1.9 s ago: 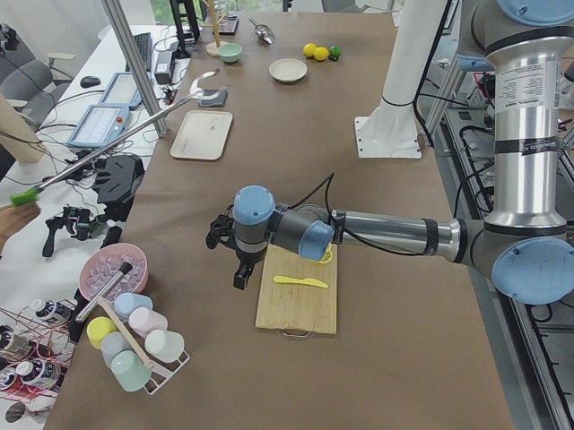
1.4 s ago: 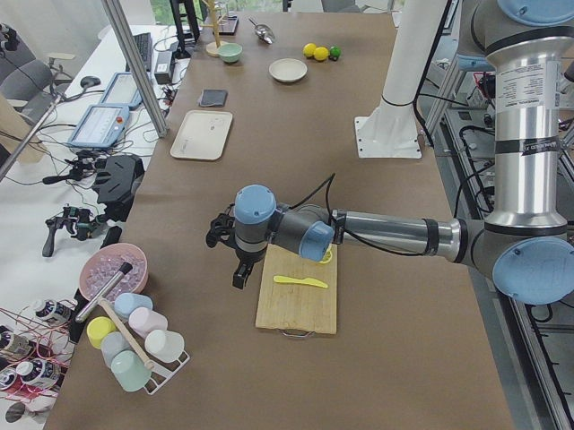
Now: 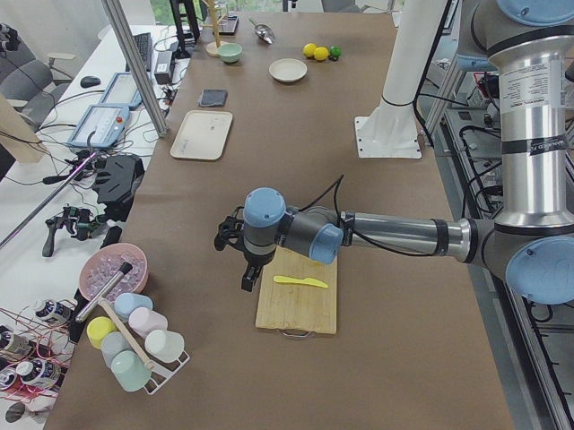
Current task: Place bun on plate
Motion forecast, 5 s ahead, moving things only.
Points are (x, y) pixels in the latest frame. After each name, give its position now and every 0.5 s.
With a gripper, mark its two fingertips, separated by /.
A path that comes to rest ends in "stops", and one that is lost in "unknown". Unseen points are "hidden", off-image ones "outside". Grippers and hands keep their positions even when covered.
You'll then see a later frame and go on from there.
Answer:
robot's left gripper: (250, 286)/(263, 258) (248, 280)/(261, 253) (249, 278)/(262, 252) (252, 275)/(265, 248) (250, 275)/(263, 248) (247, 276)/(261, 250) (247, 274)/(261, 248) stops
robot's right gripper: (294, 10)/(291, 3) (296, 11)/(293, 4) (296, 12)/(293, 6) (296, 14)/(292, 10) (293, 26)/(290, 22) (283, 41)/(282, 37) (281, 52)/(279, 48) (283, 60)/(280, 56) (285, 64)/(282, 61) stops

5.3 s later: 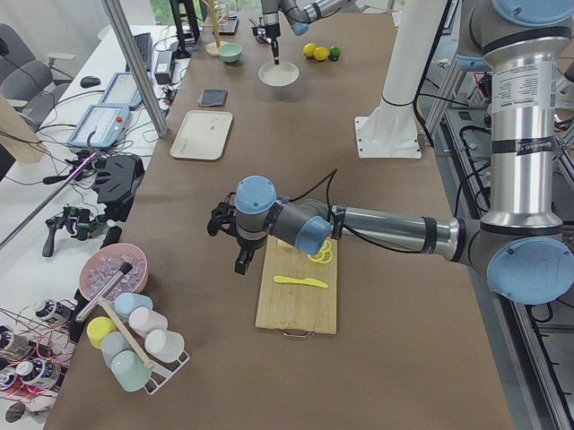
cream round plate: (278, 73) (281, 94) (283, 114) (285, 125) (286, 129) (287, 133) stops
small pale bun: (287, 240) (287, 240) (287, 240) (287, 240) (287, 240) (287, 240) (286, 239) (285, 232) (281, 192) (276, 152) (279, 139)
robot's left gripper: (244, 269)/(256, 242) (248, 255)/(256, 230) (260, 250)/(264, 226) (275, 247)/(277, 224) (282, 248)/(284, 226) (286, 249)/(287, 230) (289, 248)/(290, 234) (288, 239)/(288, 235) (279, 204)/(280, 201) (272, 159)/(273, 157) (289, 135)/(289, 132)
robot's right gripper: (278, 67)/(278, 67) (279, 84)/(279, 84) (285, 107)/(285, 107) (289, 119)/(289, 118) (289, 120)/(289, 120) (290, 121)/(290, 120) (286, 121)/(288, 117) (280, 113)/(285, 108) (268, 84)/(271, 80) (269, 61)/(269, 55) (276, 49)/(275, 42)

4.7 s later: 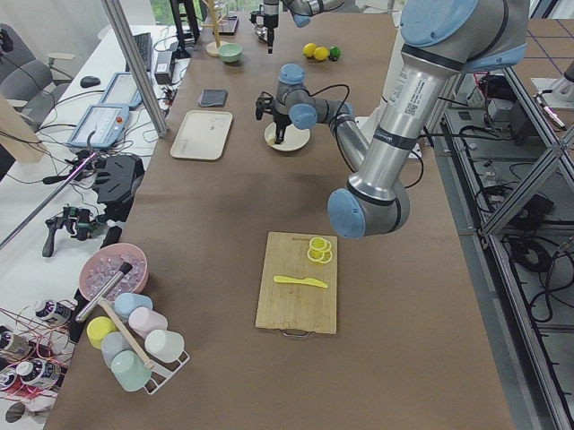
small pale bun: (274, 140) (282, 138) (289, 137) stops
robot's left gripper: (277, 146)/(277, 144) (292, 134)/(292, 131) (293, 135)/(293, 129) (293, 136)/(292, 127) (287, 130)/(288, 115) (266, 149)/(272, 134) (250, 205)/(261, 185) (237, 256)/(249, 231) (250, 298)/(263, 271) stops
robot's right gripper: (271, 56)/(271, 50) (277, 47)/(277, 40) (281, 44)/(281, 37) (285, 41)/(284, 35) (286, 38)/(286, 32) (288, 31)/(287, 24) (290, 26)/(288, 19) stops

